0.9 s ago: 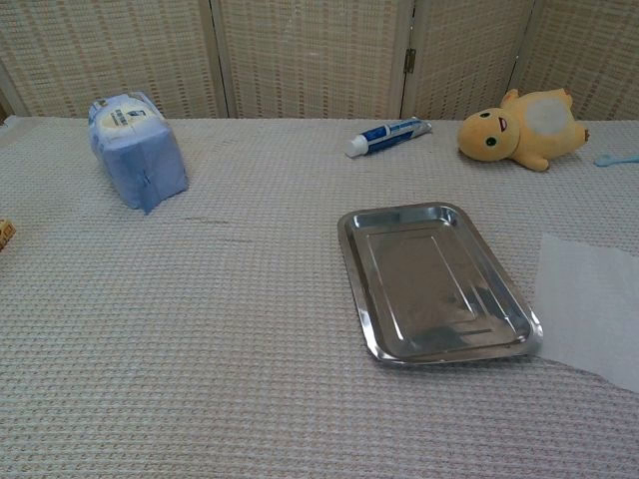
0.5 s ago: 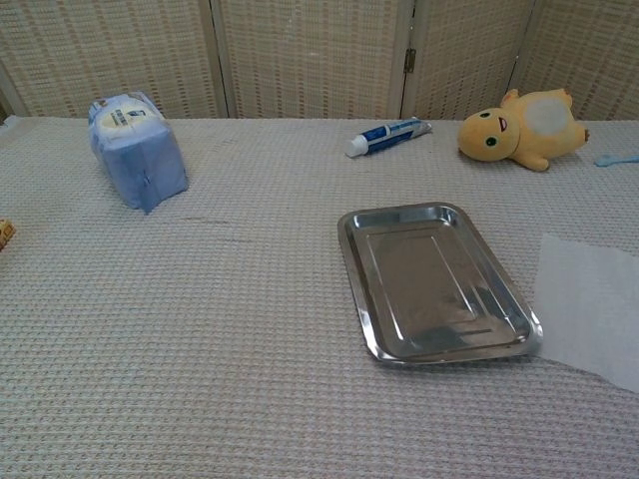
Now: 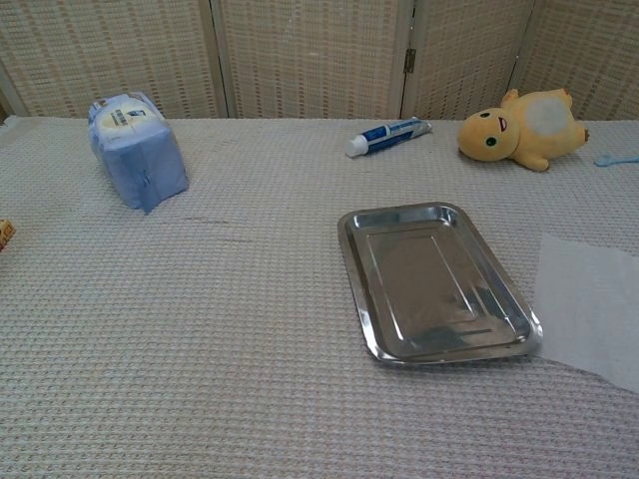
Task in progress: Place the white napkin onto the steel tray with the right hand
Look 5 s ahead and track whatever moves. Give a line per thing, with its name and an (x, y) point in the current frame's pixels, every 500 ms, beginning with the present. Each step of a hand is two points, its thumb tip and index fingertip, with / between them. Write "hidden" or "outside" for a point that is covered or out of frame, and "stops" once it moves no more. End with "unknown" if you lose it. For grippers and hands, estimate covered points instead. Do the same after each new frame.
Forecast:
white napkin: (598, 309) (598, 309) (598, 309) (598, 309) (598, 309) (598, 309) (597, 309) (593, 308) (607, 322) (611, 311) (607, 255)
right robot hand: outside outside (637, 307)/(637, 274) (637, 309)/(637, 277) (637, 311)/(637, 279) (637, 319)/(630, 286) (637, 324)/(610, 290) (637, 325)/(598, 297) (637, 322)/(629, 310) (637, 307)/(637, 296) (637, 256)/(637, 239)

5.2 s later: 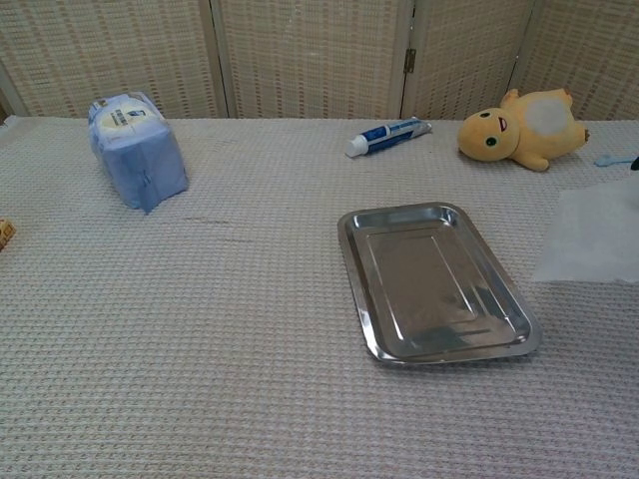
white napkin: (605, 233) (526, 230) (487, 269) (455, 273) (445, 267) (448, 260) (438, 264) (439, 271) (444, 283) stops
right robot hand: (637, 236)/(637, 217) (607, 236)/(597, 216) (555, 259)/(544, 244) (516, 255)/(506, 244) (504, 251)/(492, 241) (506, 246)/(489, 237) (496, 247)/(463, 229) (494, 250)/(394, 200) (500, 258)/(407, 212) (503, 259)/(414, 217) (546, 228)/(466, 162)

